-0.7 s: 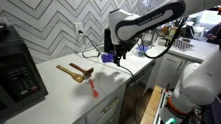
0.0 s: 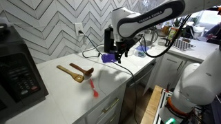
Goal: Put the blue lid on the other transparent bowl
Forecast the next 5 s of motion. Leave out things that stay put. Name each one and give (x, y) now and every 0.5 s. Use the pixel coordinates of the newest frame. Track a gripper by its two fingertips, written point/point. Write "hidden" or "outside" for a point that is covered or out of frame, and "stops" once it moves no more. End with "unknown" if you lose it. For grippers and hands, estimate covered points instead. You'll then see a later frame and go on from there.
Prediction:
gripper: (126, 57)/(120, 63) (138, 48)/(132, 52) (145, 44)/(141, 47) (145, 44)/(141, 47) (146, 45)/(144, 48) (143, 48)/(142, 49) (143, 49)/(141, 50) (142, 49)/(140, 50) (141, 49)/(139, 50) stops

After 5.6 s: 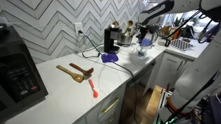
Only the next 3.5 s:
blue lid: (145, 42) (136, 42) (131, 43) (130, 44) (129, 46) (129, 46) (128, 47) (127, 50)
gripper: (141, 43)/(140, 44) (132, 43)/(132, 44) (127, 45)/(127, 45) (127, 46)/(127, 46) (127, 48)/(126, 48) (126, 49)/(126, 49) (126, 48)/(125, 49) (128, 43)/(125, 46)

